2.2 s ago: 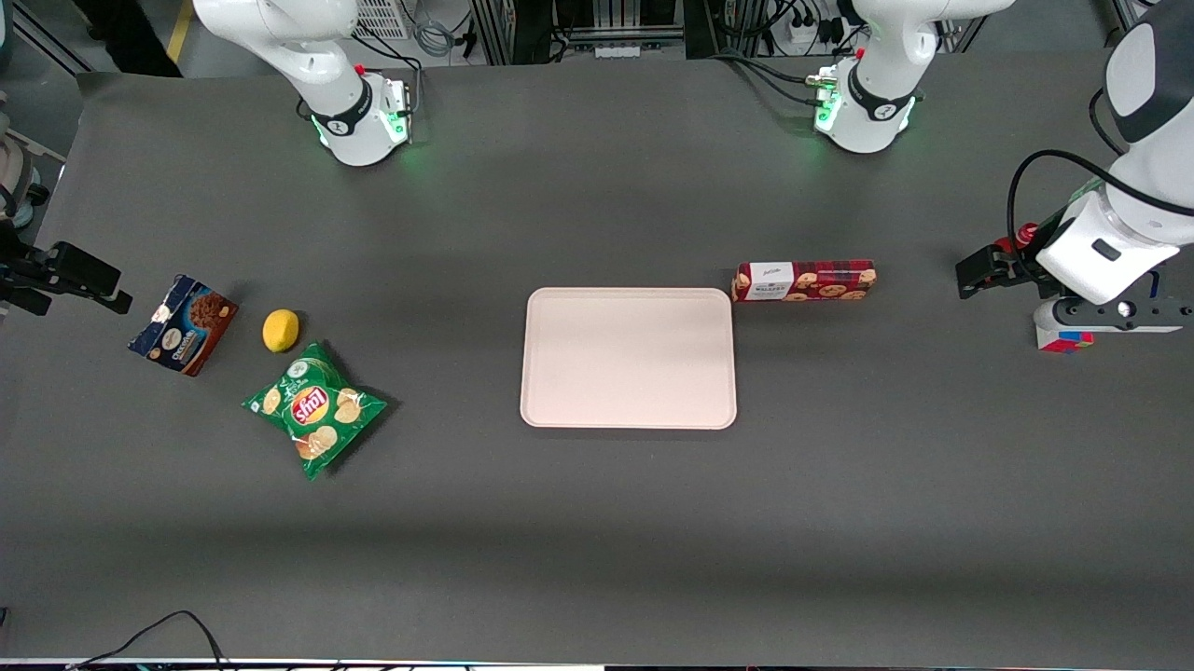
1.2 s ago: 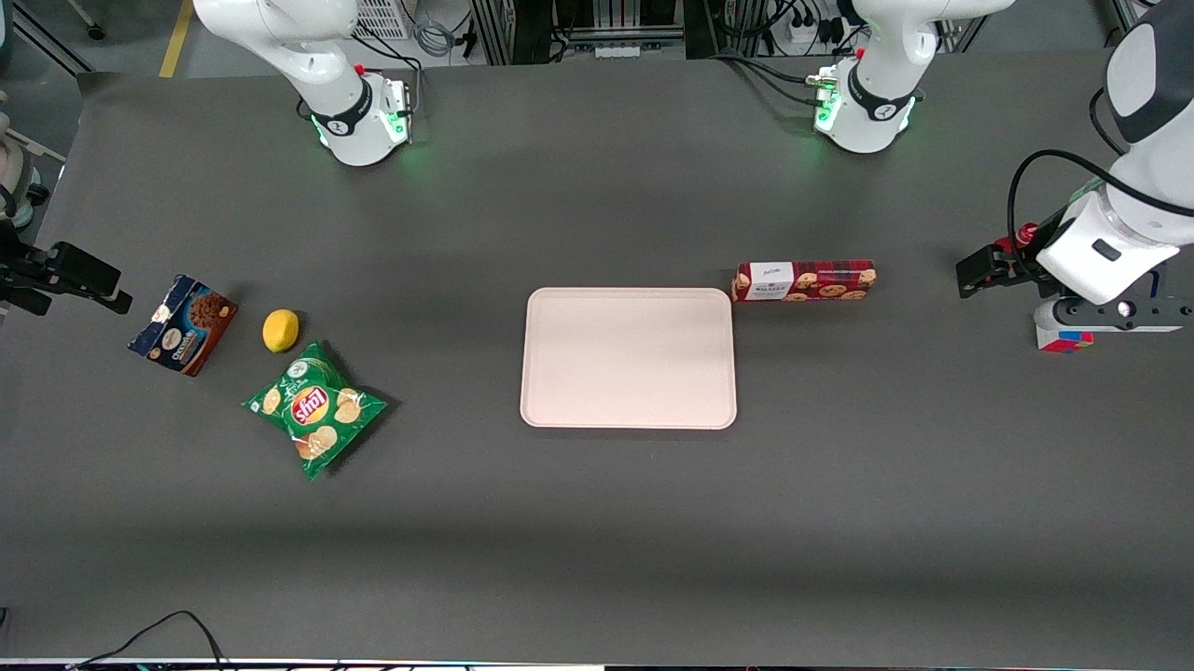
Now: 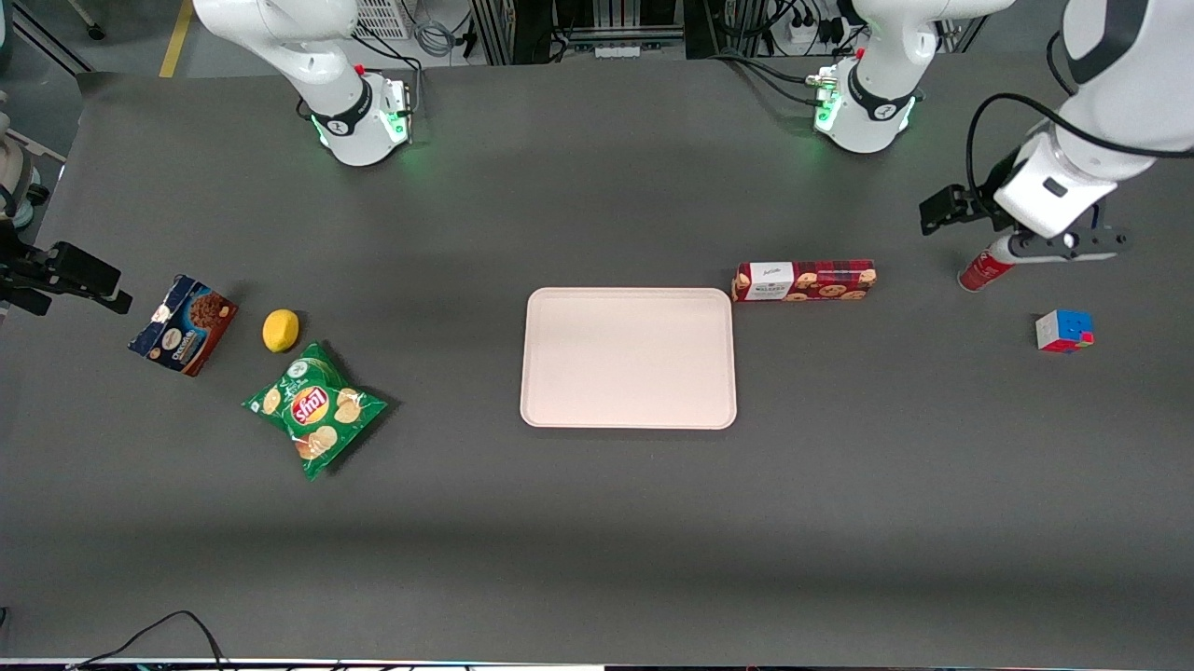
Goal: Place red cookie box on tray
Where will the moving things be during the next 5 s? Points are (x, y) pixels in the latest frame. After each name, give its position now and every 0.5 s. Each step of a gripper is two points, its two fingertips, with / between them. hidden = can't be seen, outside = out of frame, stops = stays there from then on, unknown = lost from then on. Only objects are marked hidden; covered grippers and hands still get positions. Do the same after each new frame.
gripper: (925, 228)/(990, 224) (892, 188)/(955, 186) (836, 165)/(898, 179) (847, 176)/(886, 222) (852, 207)/(870, 255) (835, 215)/(846, 262) (815, 239)/(824, 284) (804, 252)/(811, 295) (798, 257)/(806, 300) (793, 266)/(799, 303) (800, 281)/(803, 298)

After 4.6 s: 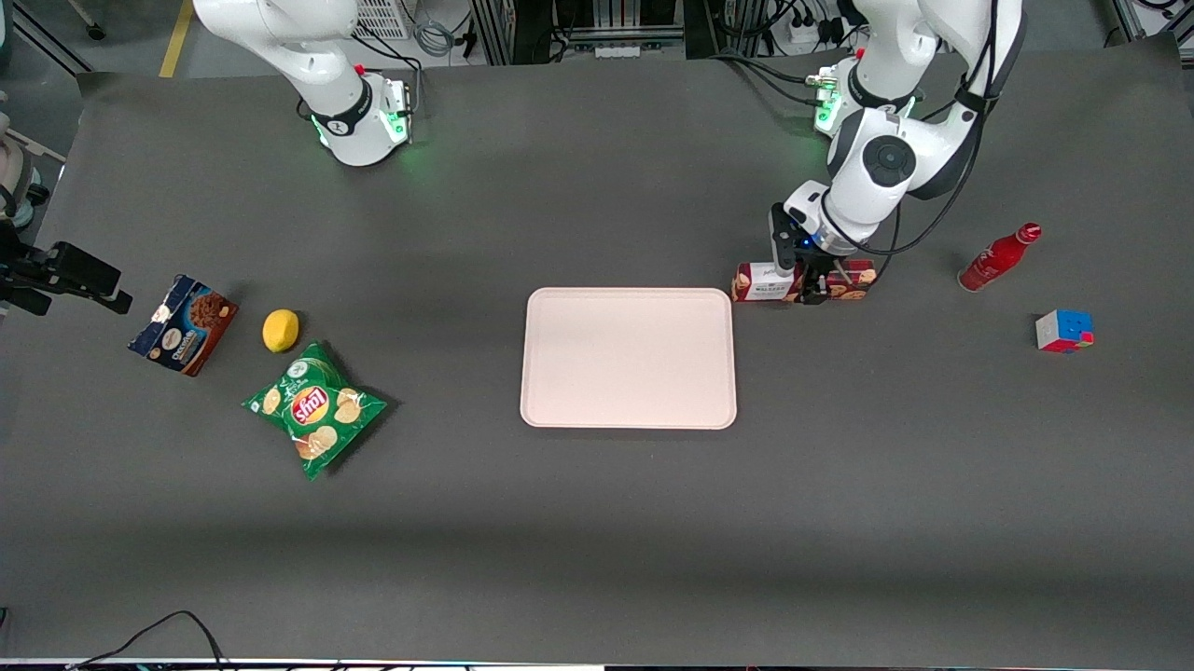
red cookie box: (804, 281) (814, 288) (835, 294) (882, 293) (910, 283) (820, 259) (757, 245) (719, 282) (702, 312) (700, 328) (696, 341)
gripper: (793, 271)/(798, 301) (802, 283)/(806, 299) (823, 290)/(827, 307) (867, 285)/(872, 305) (899, 275)/(906, 297) (811, 256)/(829, 273) (739, 239)/(762, 245) (693, 268)/(715, 271) (679, 318)/(700, 319) (690, 336)/(709, 335) (679, 347)/(699, 347)

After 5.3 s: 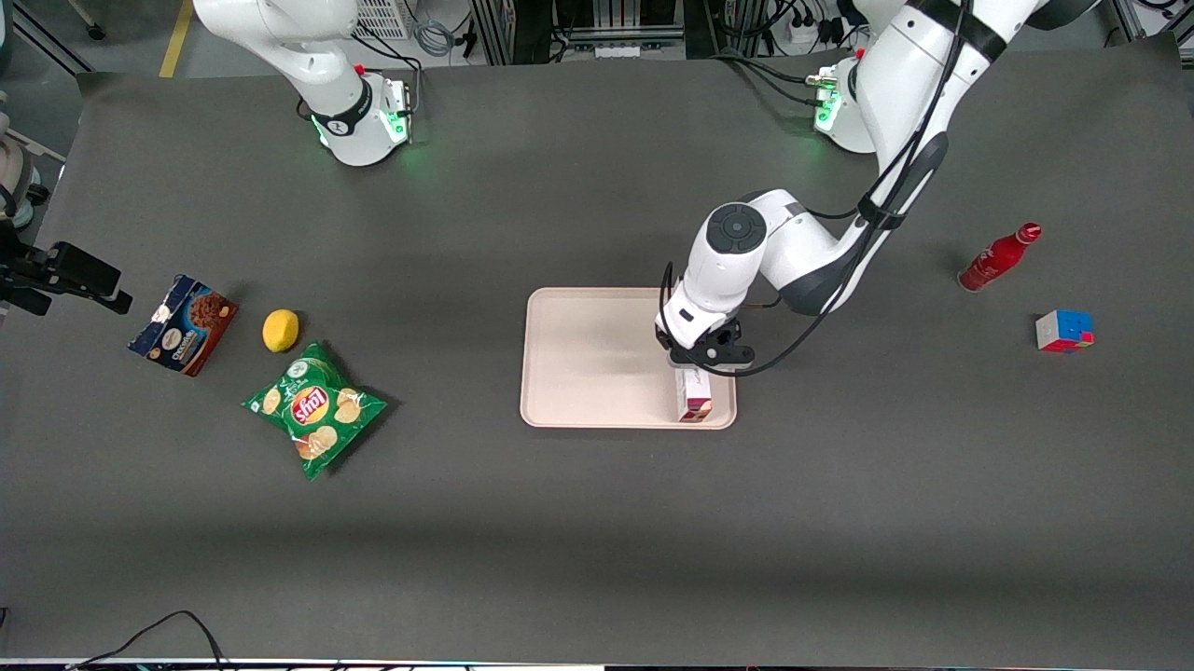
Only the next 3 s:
gripper: (678, 354)/(697, 354) (677, 355)/(696, 355) (678, 358)/(698, 358) (671, 360)/(717, 361) (669, 362)/(719, 363) (672, 345)/(727, 347) (760, 271)/(832, 283)

